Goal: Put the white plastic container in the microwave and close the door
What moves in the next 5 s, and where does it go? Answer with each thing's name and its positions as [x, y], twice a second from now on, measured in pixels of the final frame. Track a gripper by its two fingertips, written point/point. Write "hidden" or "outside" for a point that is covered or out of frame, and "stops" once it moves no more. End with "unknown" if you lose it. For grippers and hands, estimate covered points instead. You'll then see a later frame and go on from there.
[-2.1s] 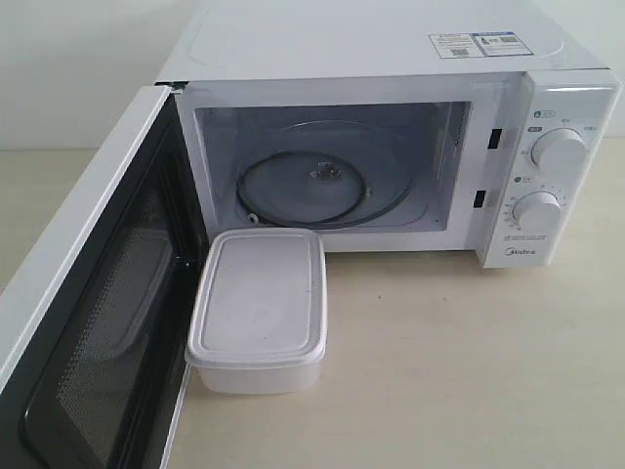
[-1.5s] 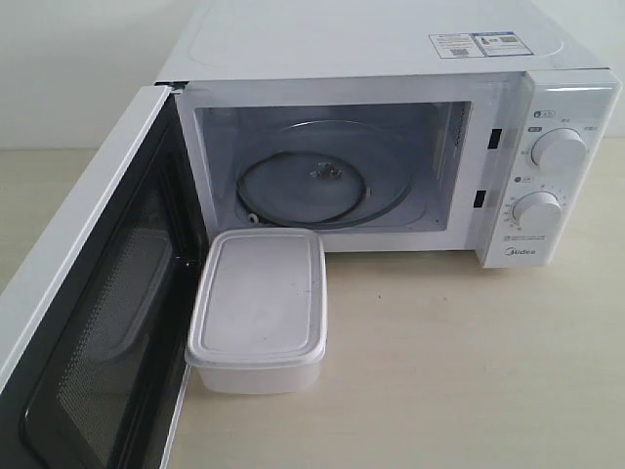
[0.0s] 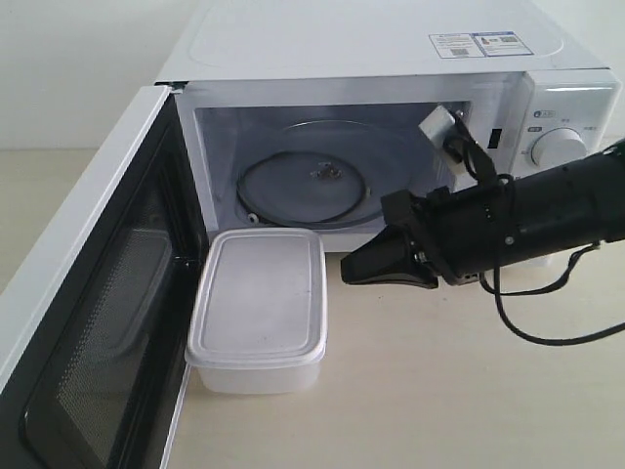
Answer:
white plastic container: [258, 309] [258, 309] [258, 309] [258, 309] [258, 309] [258, 309] [258, 306] [270, 300] [292, 298] [319, 325] [348, 347]
robot's right gripper: [342, 271]/[342, 271] [317, 272]/[340, 285] [310, 279]/[343, 290] [302, 277]/[335, 290] [295, 290]/[329, 300] [294, 285]/[329, 295] [300, 286]/[318, 291] [330, 276]/[337, 278] [355, 263]/[362, 266] [405, 272]/[413, 275] [435, 343]/[443, 345]

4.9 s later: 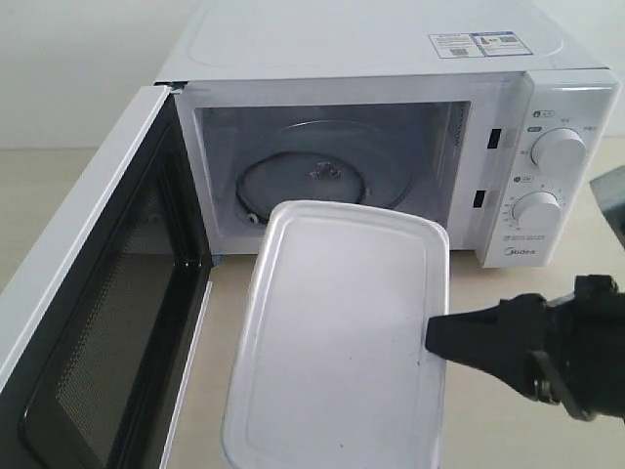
white plastic container: [340, 347] [382, 347] [481, 298] [450, 273] [394, 274] [341, 250] [324, 205] [325, 179] [331, 164] stops
robot's right gripper: [427, 327]/[434, 330] [464, 349]/[471, 353] [559, 312]/[566, 319] [536, 307]/[541, 315] [466, 297]/[471, 305] [394, 271]/[400, 278] [358, 215]/[362, 223] [355, 189]/[359, 197] [362, 168]/[365, 175] [350, 162]/[355, 174] [333, 149]/[353, 188]

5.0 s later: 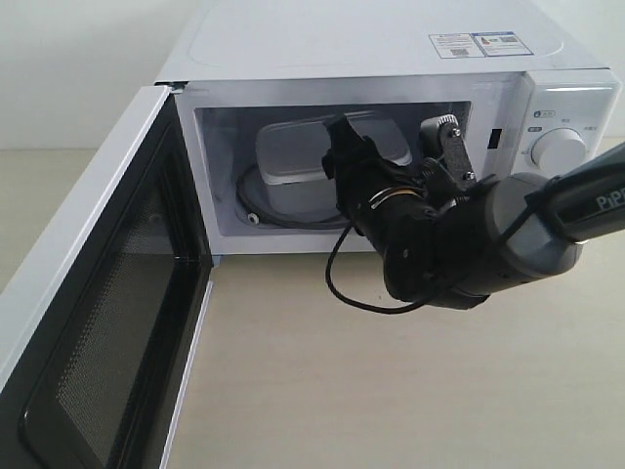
robot's right gripper: [333, 149]/[353, 188] [316, 175]/[345, 210] [318, 200]/[364, 221] [375, 267]/[433, 264] [418, 260]/[480, 248] [486, 373]/[548, 344] [496, 465]/[547, 412] [517, 430]/[518, 430] [525, 412]/[526, 412] outside outside

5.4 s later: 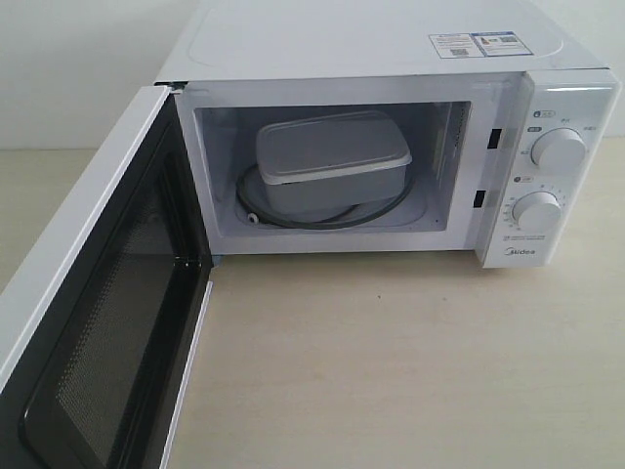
white microwave door: [103, 322] [103, 322] [103, 322] [103, 322] [100, 321] [101, 321] [116, 322] [132, 324] [183, 315] [286, 292] [343, 231]
robot's left gripper: outside outside outside outside outside outside outside outside [119, 293]/[119, 298] [239, 264]/[240, 268] [308, 185]/[310, 189]

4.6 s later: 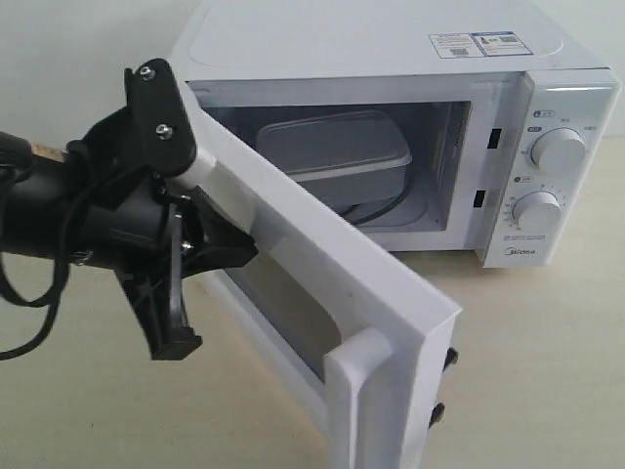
white microwave door: [307, 287] [352, 217] [347, 187] stops
robot's left gripper: [254, 257]/[255, 260] [315, 172]/[316, 176] [324, 165]/[326, 168] [326, 172]/[328, 176] [330, 188]/[332, 192] [283, 227]/[285, 230] [267, 247]/[270, 251] [214, 171]/[217, 174] [171, 169]/[174, 173] [22, 107]/[25, 111] [12, 100]/[14, 103]
robot's right gripper: outside outside outside outside outside outside outside outside outside outside [535, 16]/[535, 16]

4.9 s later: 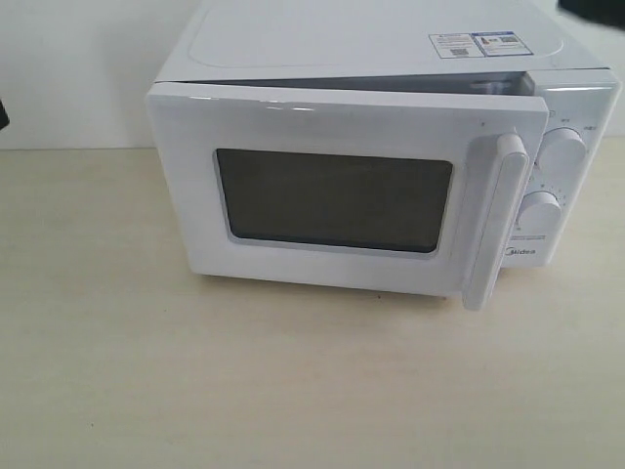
white microwave door: [348, 191] [348, 191] [348, 191] [348, 191] [348, 191] [348, 191] [348, 191] [344, 184] [340, 177] stops
robot's right gripper: outside outside outside outside outside [479, 156]/[480, 156] [447, 144]/[448, 144] [460, 133]/[461, 134] [437, 120]/[437, 121] [466, 108]/[466, 109] [468, 108]/[468, 108]

